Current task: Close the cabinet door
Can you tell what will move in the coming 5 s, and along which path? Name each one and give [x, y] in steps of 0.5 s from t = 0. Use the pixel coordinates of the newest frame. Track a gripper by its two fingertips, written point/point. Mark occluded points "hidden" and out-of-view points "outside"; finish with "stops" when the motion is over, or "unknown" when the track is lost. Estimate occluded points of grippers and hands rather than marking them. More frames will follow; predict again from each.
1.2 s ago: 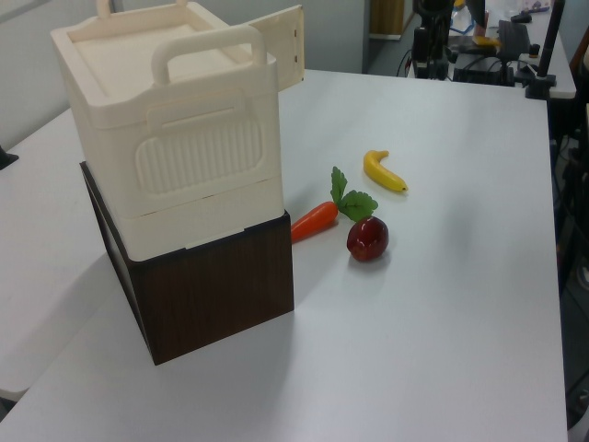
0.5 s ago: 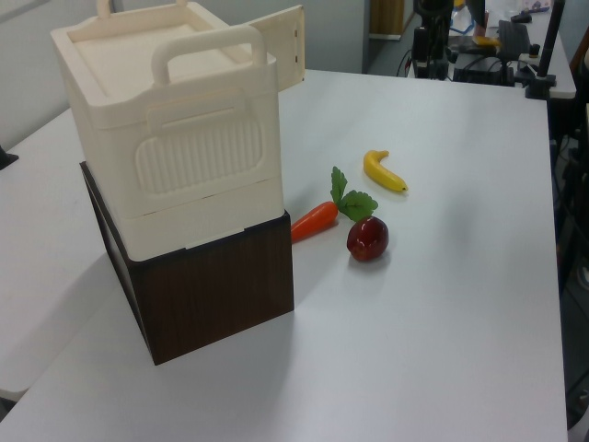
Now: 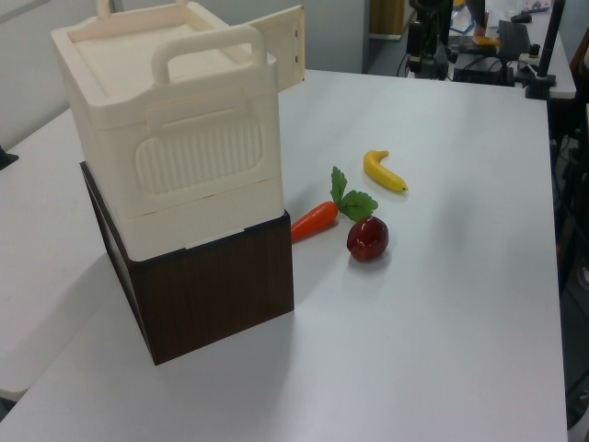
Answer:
cream plastic cabinet door: [257, 61] [257, 61] [257, 61] [257, 61] [257, 61] [257, 61] [257, 61] [266, 64] [275, 70] [274, 82] [268, 96]
gripper: [429, 55]/[416, 73] [427, 59]/[415, 73] [419, 73]/[419, 74] [395, 40]/[395, 40] outside outside [280, 2]/[280, 2] [287, 10]/[287, 10] [295, 29]/[295, 29] [299, 40]/[298, 40] [292, 60]/[292, 60]

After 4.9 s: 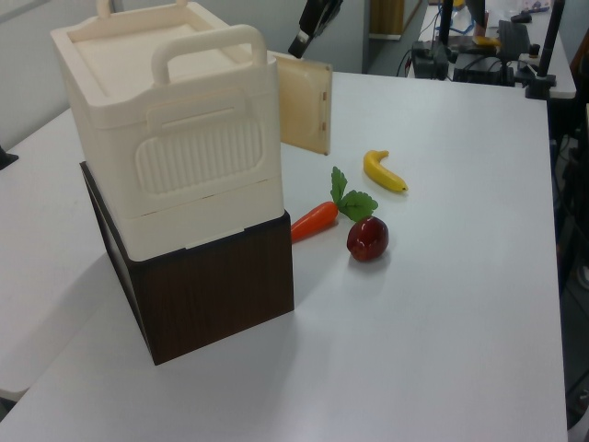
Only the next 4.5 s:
cream plastic cabinet door: [270, 95] [263, 99] [263, 99] [255, 103] hidden hidden hidden hidden hidden hidden
gripper: [292, 58]/[292, 58] [296, 54]/[295, 54] [298, 77]/[298, 77] [284, 94]/[284, 94] [259, 87]/[259, 87] [262, 93]/[261, 93] [316, 104]/[315, 104] [391, 96]/[390, 96] [420, 68]/[419, 69] [435, 54]/[421, 69]

